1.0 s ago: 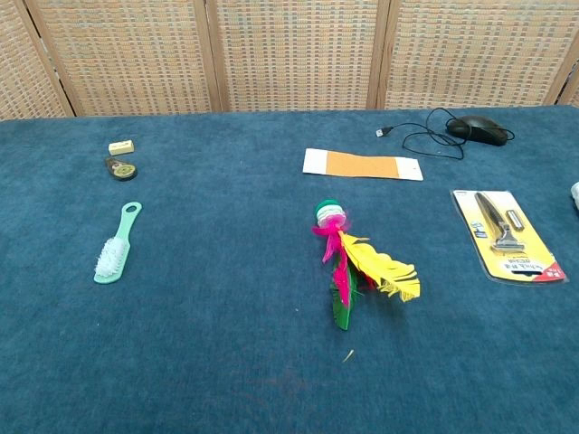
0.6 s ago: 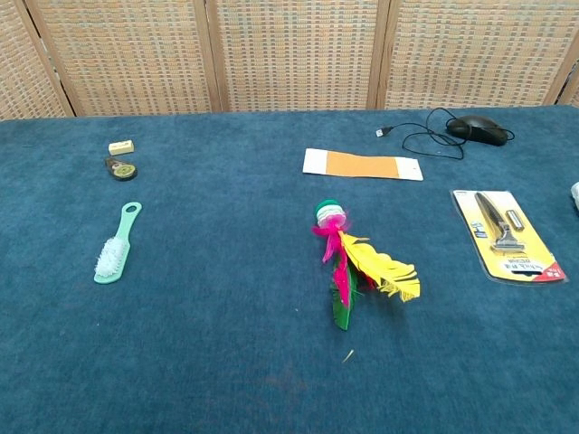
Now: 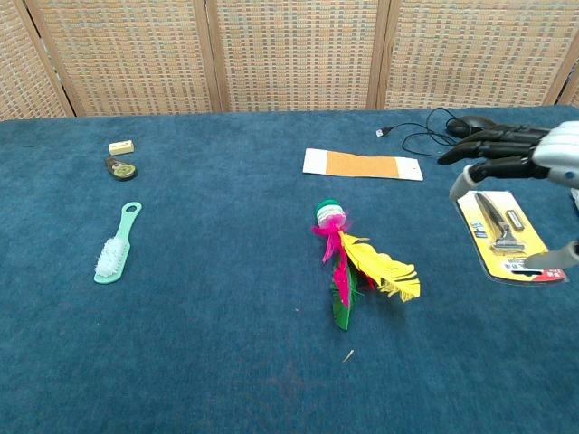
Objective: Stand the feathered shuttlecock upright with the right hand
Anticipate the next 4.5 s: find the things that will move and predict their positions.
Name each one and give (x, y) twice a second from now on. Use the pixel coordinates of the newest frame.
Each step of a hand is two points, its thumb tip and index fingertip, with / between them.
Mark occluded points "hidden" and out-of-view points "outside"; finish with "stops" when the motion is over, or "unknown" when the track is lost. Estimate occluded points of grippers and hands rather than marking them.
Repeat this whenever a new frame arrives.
colorful feathered shuttlecock: (357, 261) (357, 261) (356, 261) (354, 259) (353, 252) (346, 235) (374, 215) (385, 202) (412, 188) (412, 188)
silver five-fingered robot hand: (526, 263)/(452, 198) (449, 292)/(388, 256) (408, 289)/(375, 271) (394, 282)/(378, 274) (385, 261)/(377, 258) (362, 192)/(355, 187) (375, 184)/(371, 181) (384, 176)/(361, 153) (415, 154)/(378, 82) outside

